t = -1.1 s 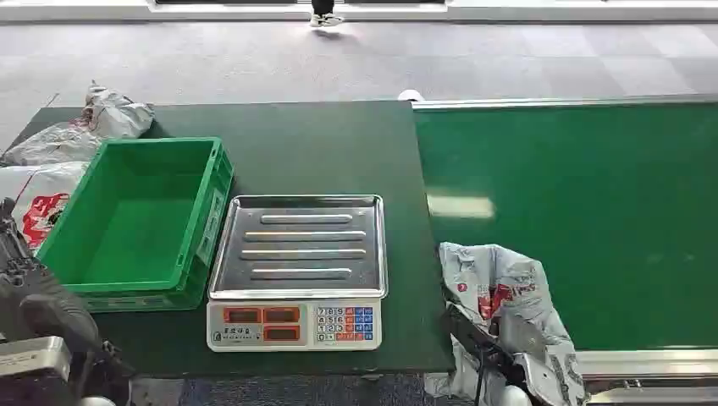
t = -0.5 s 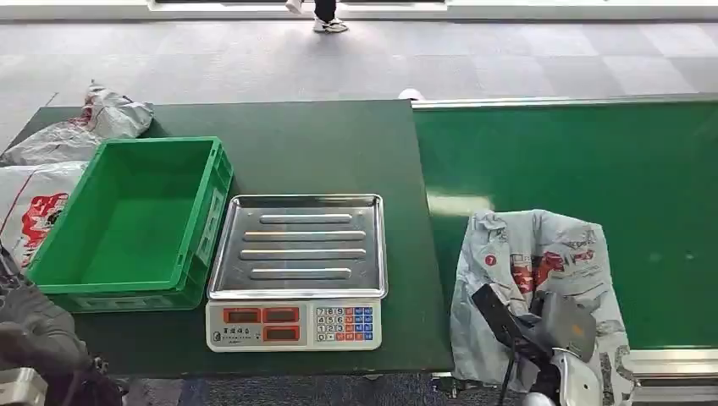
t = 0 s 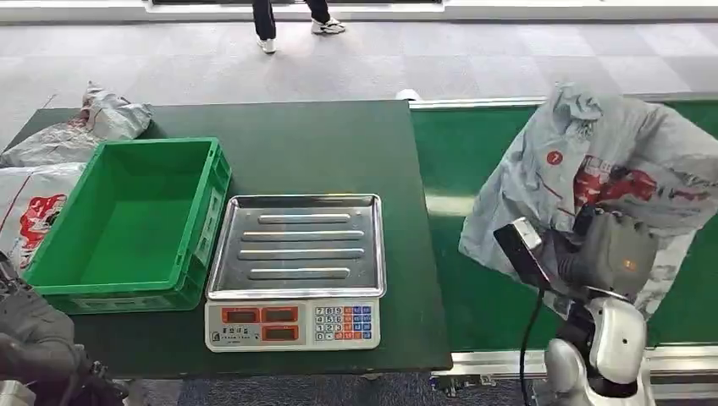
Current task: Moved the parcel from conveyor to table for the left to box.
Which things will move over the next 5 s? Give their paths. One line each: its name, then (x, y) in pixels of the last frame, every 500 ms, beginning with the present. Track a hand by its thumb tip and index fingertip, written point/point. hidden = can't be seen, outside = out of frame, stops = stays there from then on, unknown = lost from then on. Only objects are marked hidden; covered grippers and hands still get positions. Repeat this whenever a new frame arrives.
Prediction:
gray plastic parcel with red and black print: (589, 197) (477, 202) (365, 206) (279, 214) (294, 234) (304, 243) (305, 247) (305, 247) (305, 247) (306, 249) (307, 254)
left robot hand: (2, 350)/(0, 253) (5, 329)/(6, 229) (9, 308)/(13, 204) (12, 290)/(19, 183) (18, 285)/(22, 177) (10, 297)/(2, 199) (28, 299)/(13, 221) (169, 261)/(106, 154) (279, 220)/(278, 144) (296, 252)/(325, 210) (309, 260)/(331, 228)
right robot hand: (573, 222)/(593, 204) (474, 206)/(491, 189) (375, 189)/(388, 173) (296, 178)/(307, 162) (304, 187)/(315, 173) (311, 180)/(322, 154) (354, 181)/(381, 117) (492, 245)/(595, 126) (517, 324)/(700, 227) (558, 289)/(716, 257) (567, 268)/(716, 256)

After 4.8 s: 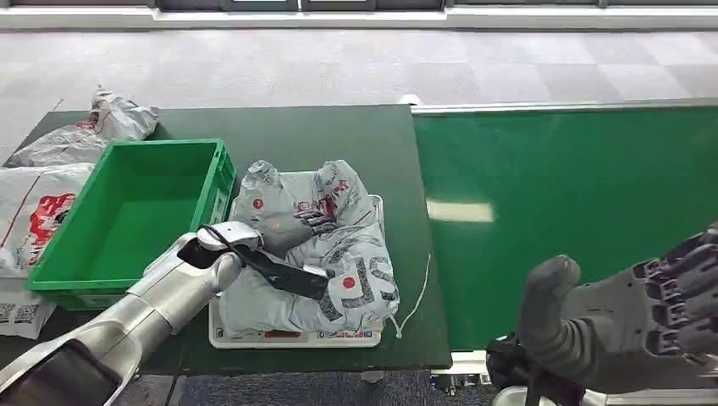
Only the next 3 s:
gray plastic parcel with red and black print: (307, 253) (306, 255) (279, 233) (249, 177) (181, 197) (113, 217) (58, 233)
left robot hand: (310, 260)/(335, 225) (307, 259)/(325, 232) (273, 229)/(287, 200) (248, 176)/(254, 141) (170, 197)/(170, 165) (92, 217)/(87, 189) (29, 233)/(20, 209)
right robot hand: (565, 266)/(716, 256) (569, 270)/(716, 256) (587, 283)/(716, 283) (593, 290)/(716, 295) (593, 293)/(716, 301) (593, 296)/(716, 306) (593, 298)/(716, 311)

